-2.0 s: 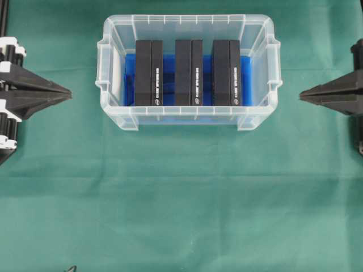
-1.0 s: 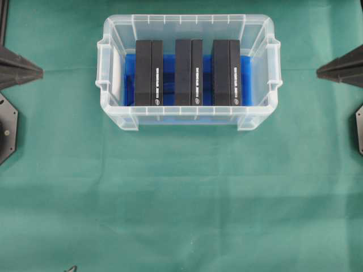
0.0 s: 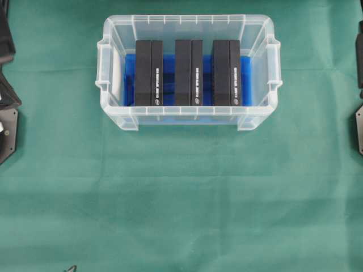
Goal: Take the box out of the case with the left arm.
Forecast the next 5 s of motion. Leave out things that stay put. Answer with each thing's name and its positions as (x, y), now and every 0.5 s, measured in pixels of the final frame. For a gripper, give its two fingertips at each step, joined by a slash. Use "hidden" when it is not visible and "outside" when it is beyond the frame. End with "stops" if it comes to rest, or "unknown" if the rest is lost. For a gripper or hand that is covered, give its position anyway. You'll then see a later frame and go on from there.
robot's left gripper: (16, 100)/(17, 104) (11, 102)/(14, 103) (12, 75)/(16, 75) (1, 57)/(5, 58) outside/(24, 59) outside/(28, 59) (28, 43)/(74, 45) (95, 36)/(142, 39) (154, 44)/(200, 48) (178, 44)/(224, 47) (178, 44)/(224, 48)

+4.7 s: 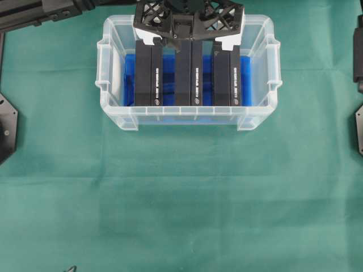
robot's left gripper: (178, 44)/(224, 48) (178, 44)/(224, 48) (178, 44)/(224, 48) (179, 47)/(224, 51) (177, 59)/(219, 64) (174, 64)/(214, 69) (174, 65)/(213, 69) (172, 68)/(210, 71) (171, 69)/(209, 73) (176, 70)/(204, 72) (176, 70)/(204, 72)
robot's right gripper: outside outside outside outside outside outside outside outside (362, 92)/(362, 89) (362, 91)/(362, 88) (362, 89)/(362, 85)

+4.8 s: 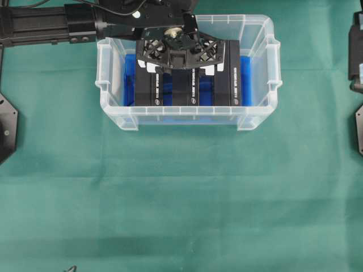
black rectangular box: (185, 74) (185, 74) (190, 67) (189, 55) (187, 52) (184, 50) (184, 50) (184, 50) (185, 51) (190, 91) (190, 157)
robot's left gripper: (176, 70)/(204, 72) (174, 70)/(202, 72) (179, 55)/(211, 56) (175, 27)/(212, 27) (168, 22)/(206, 21) (168, 22)/(206, 21) (168, 21)/(206, 21) (168, 21)/(206, 21) (168, 21)/(206, 21) (175, 68)/(214, 71) (172, 139)/(212, 143)

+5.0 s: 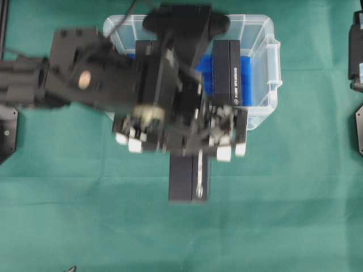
black rectangular box: (189, 160) (183, 194) (181, 191) (176, 190) (173, 189) (174, 189) (177, 189) stops
robot's left gripper: (171, 142)/(212, 146) (163, 184)/(204, 187) (162, 181)/(201, 184) (158, 181)/(190, 184) (161, 184)/(190, 187) (164, 183)/(193, 187) (159, 184)/(199, 187) (160, 181)/(203, 185) (162, 169)/(211, 174) (156, 164)/(206, 169) (85, 164)/(136, 167)

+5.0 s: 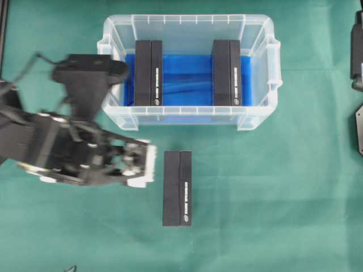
robot's left gripper: (86, 164)/(136, 167) (14, 143)/(62, 147) (3, 129)/(49, 133) (4, 70)/(49, 74) (1, 57)/(47, 59) (4, 58)/(50, 60) (57, 49)/(103, 54) (121, 51)/(167, 57) (128, 51)/(174, 57) stops

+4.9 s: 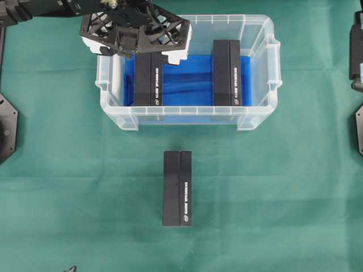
black rectangular box: (149, 75) (149, 75) (149, 75) (149, 75) (148, 75) (150, 75) (150, 75) (149, 75) (147, 75) (147, 73) (137, 58)
robot's left gripper: (127, 51)/(173, 58) (124, 53)/(169, 60) (126, 60)/(168, 66) (127, 63)/(168, 67) (132, 65)/(171, 68) (132, 67)/(170, 70) (132, 69)/(171, 72) (139, 70)/(167, 73) (138, 71)/(166, 73) (136, 66)/(165, 67) (116, 35)/(150, 33)

